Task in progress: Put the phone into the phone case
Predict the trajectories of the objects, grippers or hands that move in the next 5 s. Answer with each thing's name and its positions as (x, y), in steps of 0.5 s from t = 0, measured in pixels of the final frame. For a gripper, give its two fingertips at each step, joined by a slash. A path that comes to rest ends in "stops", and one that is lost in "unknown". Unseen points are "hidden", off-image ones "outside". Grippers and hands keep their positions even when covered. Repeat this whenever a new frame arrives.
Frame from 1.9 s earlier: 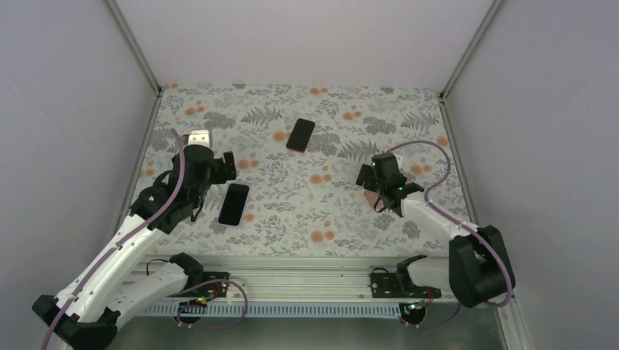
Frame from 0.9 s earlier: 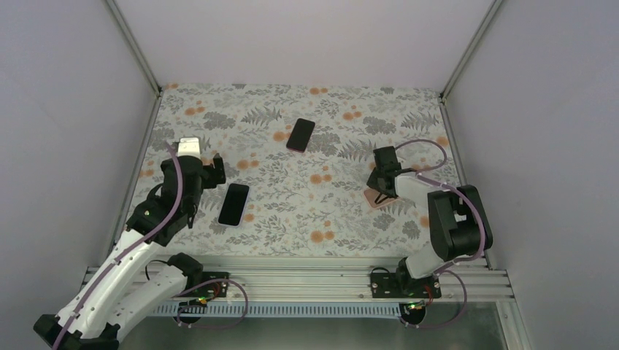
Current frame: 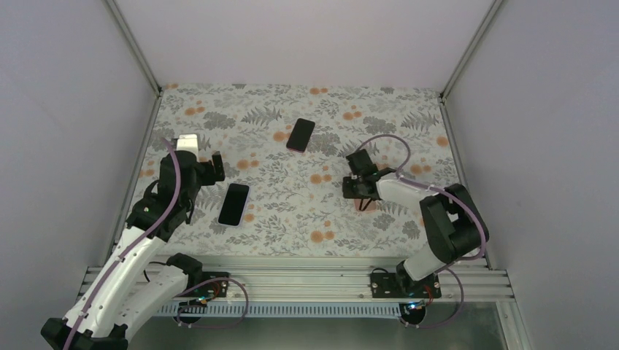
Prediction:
pink phone case: (369, 189) (321, 202) (297, 210) (296, 213) (297, 216) (299, 213) stops
robot's right gripper: (351, 189)/(352, 189) (305, 206)/(306, 206) (290, 225)/(292, 223) (290, 228)/(300, 216) (299, 236)/(316, 218) (307, 227)/(328, 208) (296, 202)/(323, 186) (301, 151)/(330, 148) (292, 142)/(319, 144) (290, 131)/(315, 137) (297, 134)/(319, 139)

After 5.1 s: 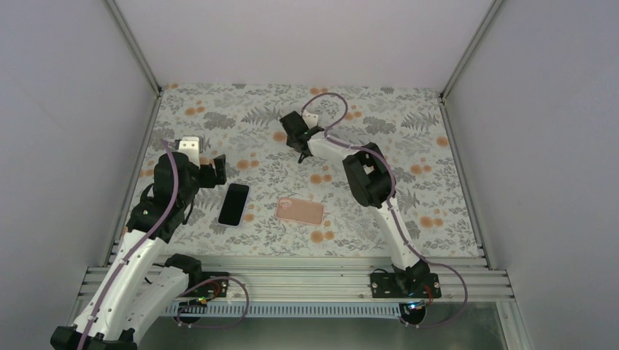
black phone with magenta edge: (303, 138) (316, 148) (327, 160) (331, 167) (332, 169) (333, 174) (332, 173) (326, 170) (322, 171) (316, 174) (313, 173)
robot's left gripper: (190, 155)/(223, 156) (190, 156)/(224, 156) (190, 156)/(224, 156) (191, 156)/(225, 157) (192, 156)/(226, 157) (202, 151)/(233, 153) (228, 163)/(254, 164) (264, 182)/(288, 188) (293, 191)/(315, 200) (307, 188)/(318, 193) (308, 188)/(310, 189)
robot's right gripper: (299, 135)/(320, 140) (313, 145)/(332, 147) (325, 170)/(344, 168) (324, 171)/(346, 168) (321, 168)/(342, 164) (323, 170)/(342, 167) (323, 168)/(342, 169) (318, 164)/(336, 168) (316, 164)/(329, 172) (311, 167)/(321, 175) (310, 167)/(320, 175)

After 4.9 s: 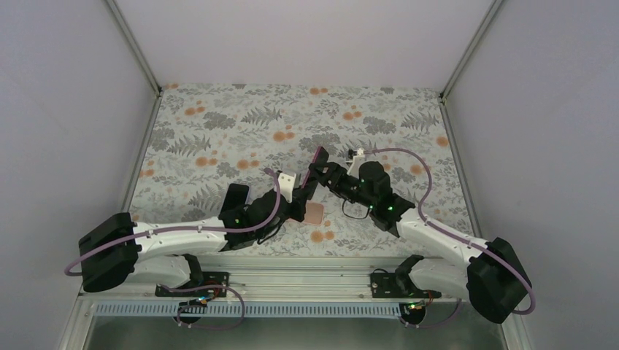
black phone with magenta edge: (313, 173) (311, 173) (300, 175) (294, 176) (300, 184) (304, 190) (304, 190) (309, 196) (311, 200) (308, 202) (305, 203)
robot's left gripper: (308, 187)/(311, 188) (301, 186)/(304, 187) (286, 186)/(288, 188) (280, 188)/(281, 190) (285, 195)/(286, 197) (287, 199)/(288, 201) (283, 193)/(287, 197) (265, 190)/(280, 194) (269, 203)/(291, 205) (272, 206)/(294, 207) (273, 209)/(294, 210)
robot's right gripper: (310, 167)/(320, 175) (311, 167)/(323, 171) (314, 169)/(333, 155) (317, 180)/(327, 161) (315, 184)/(317, 171) (315, 184)/(315, 178) (315, 184)/(315, 183) (321, 192)/(322, 192) (323, 197)/(324, 197) (319, 199)/(319, 200) (316, 201)/(317, 202)

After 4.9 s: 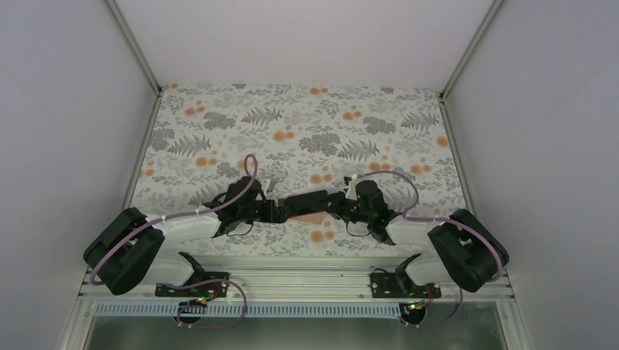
robot's right gripper: (317, 201)/(317, 201) (312, 201)/(312, 202) (310, 200)/(310, 201) (307, 197)/(308, 198) (306, 201)/(314, 204) (313, 198)/(324, 200) (319, 200)/(331, 201) (318, 205)/(329, 205) (319, 204)/(329, 203) (314, 209)/(326, 208) (317, 210)/(329, 209)

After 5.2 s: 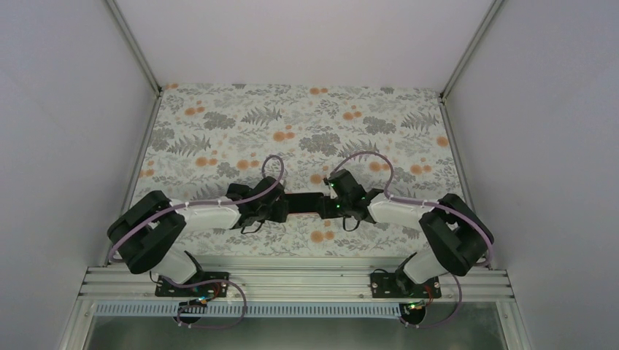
robot's right gripper: (317, 208)/(328, 207) (315, 205)/(327, 203) (323, 208)/(330, 208) (322, 202)/(323, 202) (320, 202)/(322, 201) (324, 219)/(327, 218) (329, 212)/(336, 211) (325, 207)/(331, 206) (324, 207)/(325, 207) (323, 205)/(324, 205) (318, 203)/(327, 201)

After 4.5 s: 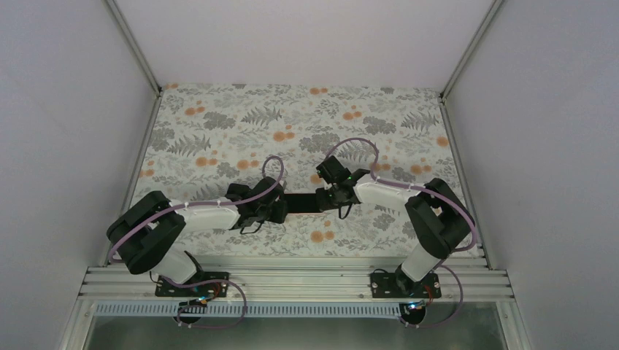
black phone with pale blue edge: (233, 204) (233, 204) (233, 204) (233, 204) (233, 204) (233, 204) (233, 204) (236, 205) (250, 203) (267, 198) (271, 197)
robot's left gripper: (278, 208)/(289, 211) (269, 212)/(284, 214) (273, 219)/(291, 222) (285, 219)/(302, 221) (284, 205)/(301, 206) (272, 194)/(291, 193) (226, 184)/(251, 177) (219, 202)/(244, 194) (242, 206)/(267, 201) (251, 200)/(276, 196) (259, 188)/(284, 189)
robot's right gripper: (323, 206)/(324, 205) (319, 204)/(327, 201) (304, 192)/(319, 187) (301, 202)/(316, 195) (299, 228)/(310, 222) (309, 203)/(324, 200) (352, 165)/(379, 167) (369, 164)/(399, 166) stops

